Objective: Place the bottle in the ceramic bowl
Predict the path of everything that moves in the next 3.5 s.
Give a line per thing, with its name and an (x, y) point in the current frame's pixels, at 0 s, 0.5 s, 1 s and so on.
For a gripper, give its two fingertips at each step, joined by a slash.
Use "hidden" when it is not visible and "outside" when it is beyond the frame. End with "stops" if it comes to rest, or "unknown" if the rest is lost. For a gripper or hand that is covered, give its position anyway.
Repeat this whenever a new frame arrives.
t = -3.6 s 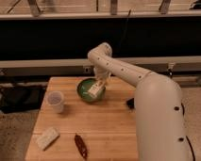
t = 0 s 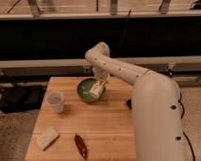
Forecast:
small white-labelled bottle: (98, 88) (97, 88) (94, 86) (92, 86) (90, 87) stops
robot's right gripper: (103, 83)/(101, 83) (103, 83)/(102, 83) (99, 83)/(98, 82) (96, 83)/(95, 82) (94, 83)/(92, 83) (99, 85)/(87, 82) (102, 86)/(85, 81) (103, 84)/(86, 79)

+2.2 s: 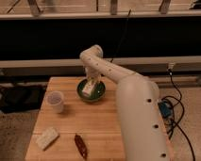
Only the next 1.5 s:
robot's right gripper: (96, 84)/(90, 83) (101, 86)/(85, 82) (102, 86)/(85, 81) (104, 83)/(87, 78)

